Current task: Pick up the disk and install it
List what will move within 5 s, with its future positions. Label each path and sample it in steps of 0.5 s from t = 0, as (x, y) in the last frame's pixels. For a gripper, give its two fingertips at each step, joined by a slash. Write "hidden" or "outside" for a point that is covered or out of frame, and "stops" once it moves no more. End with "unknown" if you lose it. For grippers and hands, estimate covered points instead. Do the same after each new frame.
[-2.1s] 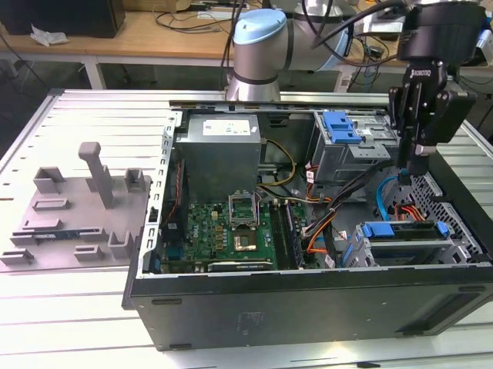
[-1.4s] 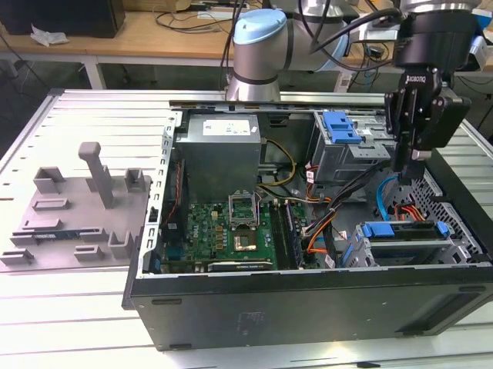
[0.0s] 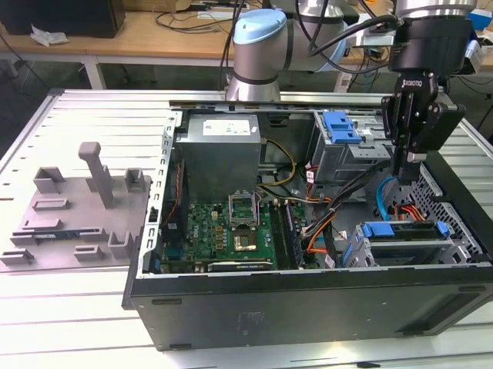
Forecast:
gripper: (399, 175)/(406, 179) (399, 175)/(406, 179) (401, 176)/(404, 177) (403, 180)/(405, 181) (404, 184)/(406, 186) (404, 187)/(406, 189) (405, 189)/(408, 192) (413, 208)/(415, 211) (410, 207)/(412, 210) stops

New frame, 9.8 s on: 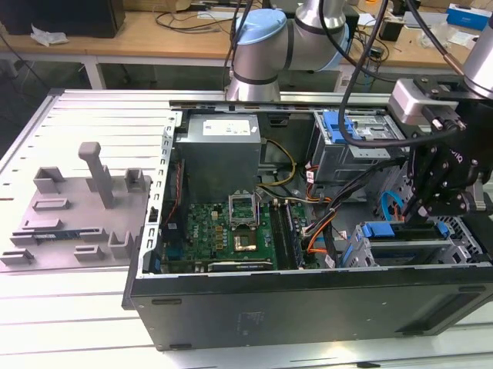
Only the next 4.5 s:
gripper: (409, 215)/(411, 219) (409, 217)/(410, 220) (407, 219)/(409, 223) (407, 209)/(415, 224) (408, 198)/(422, 225) (408, 198)/(422, 225) (408, 198)/(422, 225) (409, 200)/(421, 223) (412, 208)/(416, 216) (414, 211)/(414, 212)

